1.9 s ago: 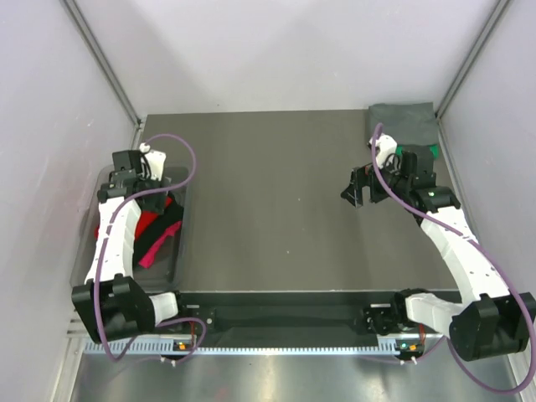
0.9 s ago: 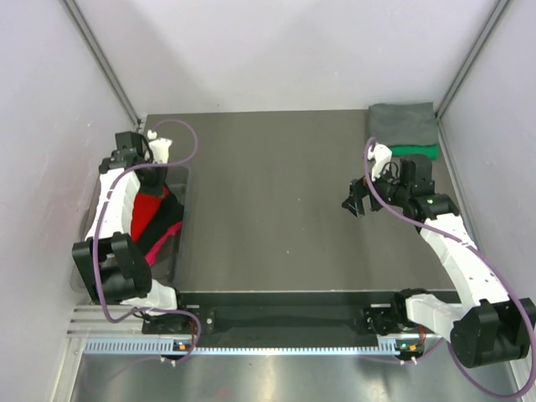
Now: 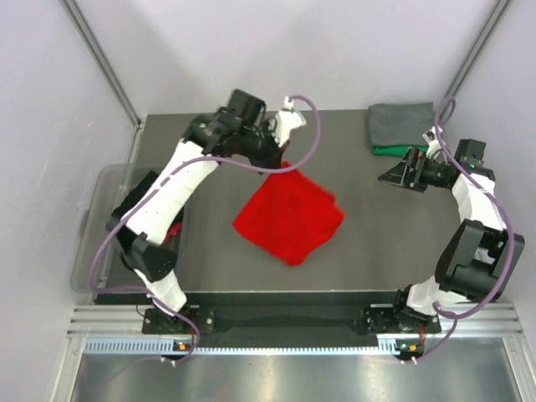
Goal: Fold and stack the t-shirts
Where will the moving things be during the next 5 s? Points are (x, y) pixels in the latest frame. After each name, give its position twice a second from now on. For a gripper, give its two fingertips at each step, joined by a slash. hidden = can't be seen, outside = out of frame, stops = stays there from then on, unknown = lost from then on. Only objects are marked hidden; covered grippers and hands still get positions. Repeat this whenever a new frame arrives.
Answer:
red t-shirt: (289, 215) (272, 218) (271, 218) (271, 218) (271, 218) (271, 216) (280, 204) (318, 205) (323, 205) stops
robot's left gripper: (280, 167)/(280, 167) (288, 180)/(288, 181) (239, 148)/(255, 159) (180, 183)/(197, 187) (176, 185)/(194, 189) (175, 186)/(193, 190) (187, 182)/(202, 186) (255, 203)/(261, 212) (275, 197)/(281, 206) (283, 199)/(290, 208) (284, 207)/(284, 207)
robot's right gripper: (379, 178)/(392, 183) (340, 219)/(351, 195) (313, 234)/(316, 210) (283, 248)/(280, 230) (273, 258)/(268, 241) (266, 238)/(266, 238) (298, 141)/(298, 141) (362, 154)/(362, 154) (362, 159)/(362, 159) stops

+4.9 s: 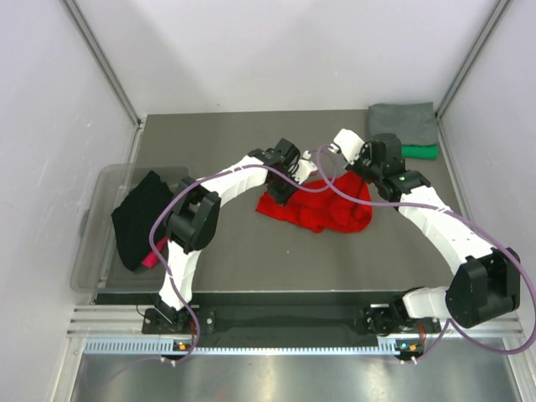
red t-shirt: (323, 205) (319, 188) (310, 202) (300, 213) (295, 200) (295, 200) (295, 200) (295, 200) (299, 198) stops
robot's left gripper: (285, 205)/(285, 206) (269, 182)/(269, 182) (224, 161)/(224, 161) (217, 188)/(217, 188) (221, 144)/(223, 145) (212, 147)/(221, 152) (219, 169)/(227, 175) (217, 171)/(226, 176) stops
robot's right gripper: (363, 163)/(363, 163) (374, 148)/(374, 148) (388, 157)/(388, 157) (381, 169)/(381, 169) (379, 145)/(386, 141) (372, 180)/(382, 172) (360, 217)/(368, 209) (360, 212)/(360, 212) (353, 151)/(354, 151) (352, 156)/(357, 152) (349, 164)/(352, 162)

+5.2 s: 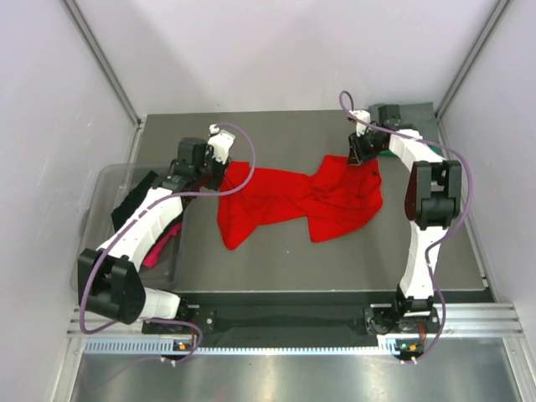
red t-shirt: (301, 197) (301, 197) (301, 197) (301, 197) (301, 197) (301, 197) (301, 196) (297, 199) (291, 202) stops
robot's right gripper: (347, 164)/(351, 162) (344, 163)/(348, 161) (342, 166)/(346, 163) (340, 164)/(346, 162) (341, 164)/(346, 161) (343, 163)/(344, 163) (348, 158)/(348, 158) (354, 166)/(354, 166) (365, 204)/(365, 204) (372, 219)/(379, 215) (369, 239)/(376, 235)

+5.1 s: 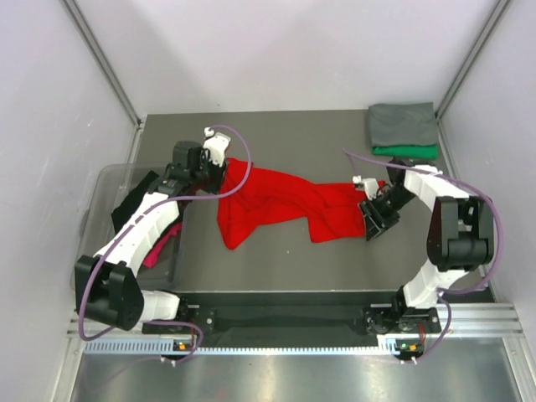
red t-shirt: (291, 203) (291, 203) (291, 203) (291, 203) (292, 203) (294, 203) (295, 202) (295, 202) (295, 202) (302, 196) (310, 186)
robot's left gripper: (215, 176)/(224, 180) (214, 176)/(222, 180) (213, 176)/(222, 180) (213, 176)/(221, 180) (211, 176)/(221, 180) (228, 171)/(238, 176) (243, 153)/(253, 158) (245, 162)/(254, 167) (250, 162)/(256, 166) (250, 164)/(250, 164) (230, 125)/(230, 125)
robot's right gripper: (368, 240)/(375, 236) (362, 241)/(369, 238) (361, 232)/(363, 231) (362, 230)/(364, 229) (363, 230)/(363, 230) (369, 175)/(369, 175) (364, 182)/(364, 182) (364, 183)/(364, 183) (363, 185)/(363, 185) (364, 184)/(364, 184) (411, 127)/(411, 127)

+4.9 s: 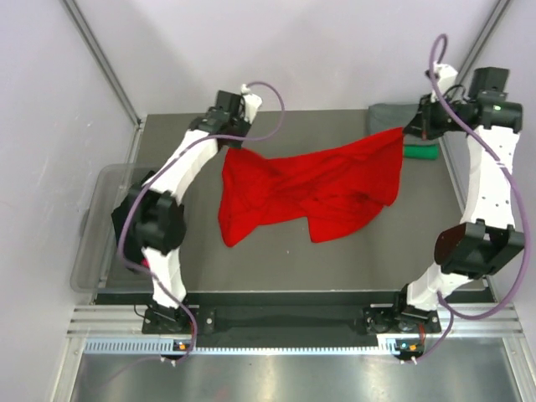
red t-shirt: (312, 188) (303, 178) (330, 187) (317, 181) (322, 159) (322, 174) (314, 200) (305, 207) (303, 202) (300, 191) (300, 193)
robot's left gripper: (238, 142)/(238, 142) (195, 115)/(195, 115) (154, 115)/(154, 115) (164, 94)/(164, 94) (166, 92)/(166, 92) (105, 96)/(105, 96) (187, 99)/(187, 99) (224, 135)/(224, 135) (230, 105)/(230, 105) (231, 96)/(231, 96) (232, 109)/(232, 109)
robot's right gripper: (403, 132)/(403, 132) (433, 119)/(433, 119) (487, 123)/(487, 123) (497, 85)/(497, 85) (492, 90)/(492, 90) (526, 128)/(526, 128) (480, 85)/(480, 85) (397, 132)/(397, 132) (388, 122)/(388, 122) stops

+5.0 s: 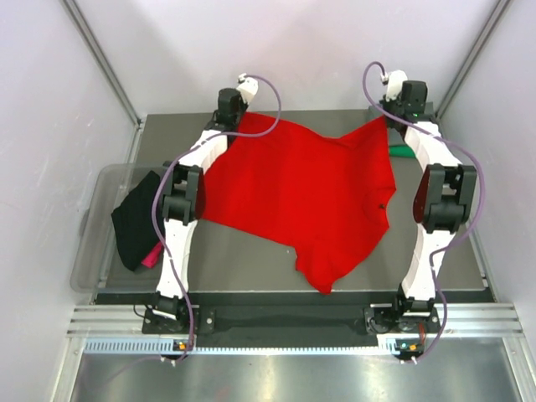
red t-shirt: (300, 193) (298, 195) (297, 200) (297, 204) (296, 208) stops
robot's left gripper: (232, 106)/(232, 106) (225, 113)/(225, 113) (217, 125)/(217, 125) (220, 125)/(220, 125) (220, 142)/(220, 142) (210, 152)/(214, 154) (211, 145)/(216, 147) (227, 167)/(227, 167) stops
robot's right gripper: (387, 117)/(387, 117) (384, 131)/(384, 131) (382, 152)/(382, 152) (383, 159)/(383, 159) (379, 184)/(379, 184) (373, 191)/(374, 191) (366, 190)/(369, 188) (334, 208)/(337, 206) (333, 213)/(335, 211) (340, 207)/(342, 205) (343, 202)/(348, 199)

